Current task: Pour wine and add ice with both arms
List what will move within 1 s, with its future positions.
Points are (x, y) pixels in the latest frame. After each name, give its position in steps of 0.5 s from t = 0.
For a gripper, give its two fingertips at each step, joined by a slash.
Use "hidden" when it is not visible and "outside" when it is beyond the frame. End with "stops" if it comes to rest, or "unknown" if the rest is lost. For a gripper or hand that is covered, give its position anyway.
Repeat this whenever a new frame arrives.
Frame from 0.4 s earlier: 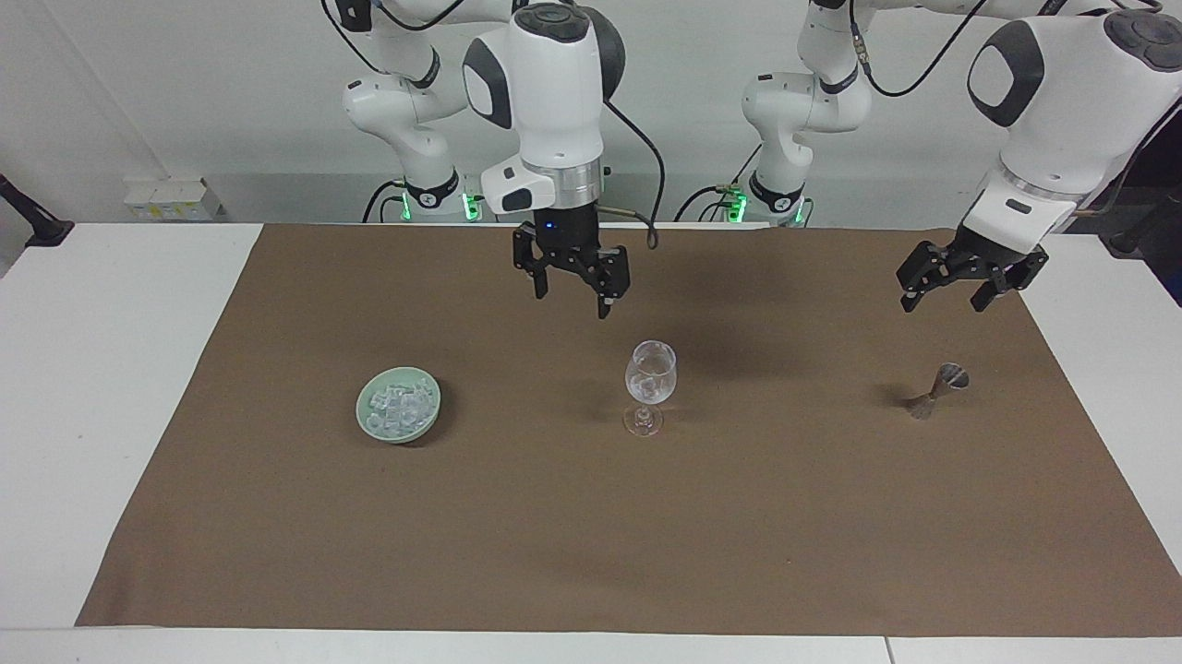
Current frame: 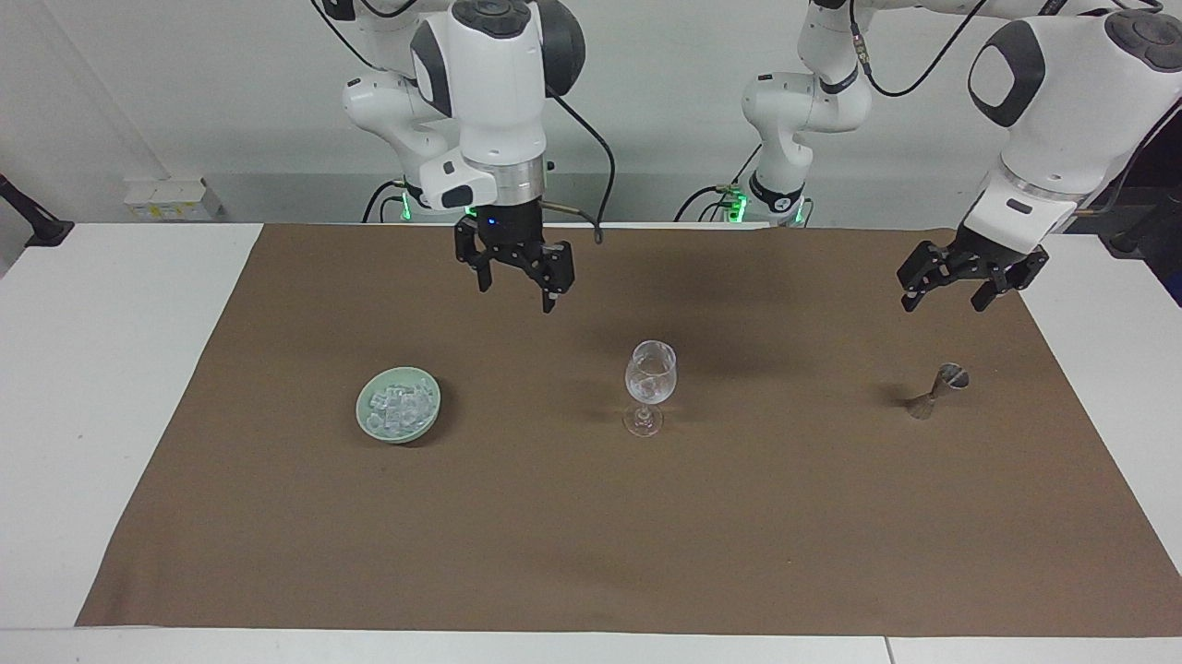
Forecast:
robot's right gripper: (450, 272)/(511, 290) (353, 226)/(416, 236) (310, 240)/(375, 249)

